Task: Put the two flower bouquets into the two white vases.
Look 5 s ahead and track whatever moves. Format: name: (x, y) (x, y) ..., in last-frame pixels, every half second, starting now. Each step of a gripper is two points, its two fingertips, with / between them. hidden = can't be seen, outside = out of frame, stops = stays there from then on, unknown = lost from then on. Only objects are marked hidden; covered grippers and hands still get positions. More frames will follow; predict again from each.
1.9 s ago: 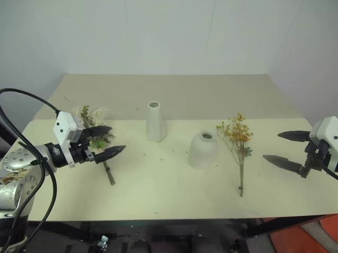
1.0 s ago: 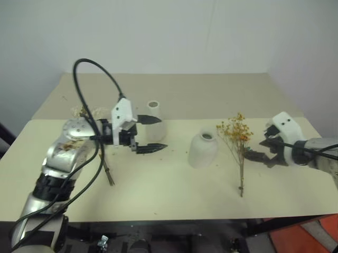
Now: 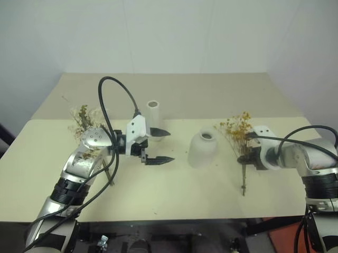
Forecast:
yellow flower bouquet: (239, 145) (239, 120) (288, 27) (261, 42) (239, 62) (225, 82) (212, 105) stops
left gripper: (171, 134)/(175, 159) (170, 133)/(174, 157) (170, 132)/(175, 155) (170, 130)/(176, 154) (170, 129)/(176, 153) (169, 129)/(174, 154) (166, 130)/(172, 153) (132, 127)/(150, 141) (105, 132)/(127, 138) (89, 137)/(112, 139) (96, 150)/(115, 151)
right gripper: (241, 158)/(237, 160) (245, 138)/(241, 141) (267, 49)/(264, 51) (238, 76)/(235, 78) (222, 95)/(216, 98) (220, 106)/(209, 114) (221, 120)/(203, 132) (236, 140)/(225, 163) (230, 145)/(223, 172) (217, 143)/(213, 172) (211, 145)/(208, 174)

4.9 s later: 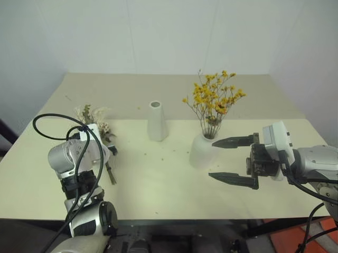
pink rose and white flower bouquet: (98, 138) (108, 137) (103, 70) (98, 3) (120, 14) (137, 22) (139, 29) (142, 37) (146, 46) (150, 50) (154, 54)
left gripper: (94, 150)/(115, 150) (106, 152)/(113, 152) (110, 88)/(116, 88) (115, 24)/(118, 24) (134, 39)/(137, 40) (147, 49)/(150, 51) (148, 57)/(151, 58) (150, 66)/(153, 68) (152, 75)/(155, 77) (154, 80)/(157, 82) (155, 85)/(160, 87)
right gripper: (211, 145)/(208, 174) (212, 145)/(208, 173) (217, 139)/(208, 165) (222, 133)/(208, 157) (217, 135)/(199, 155) (213, 137)/(193, 154) (212, 138)/(192, 155) (212, 139)/(191, 157) stops

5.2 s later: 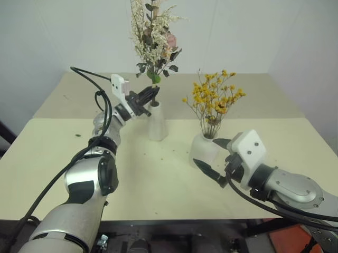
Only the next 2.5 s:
pink rose and white flower bouquet: (154, 55) (136, 58) (142, 73) stops
left gripper: (155, 86)/(160, 88) (148, 87)/(165, 95) (142, 93)/(158, 103) (115, 101)/(131, 116) (85, 112)/(101, 133) (66, 122)/(81, 147)
right gripper: (212, 140)/(193, 159) (213, 140)/(193, 159) (211, 141)/(193, 160) (234, 143)/(216, 163) (263, 144)/(245, 165) (285, 141)/(267, 161)

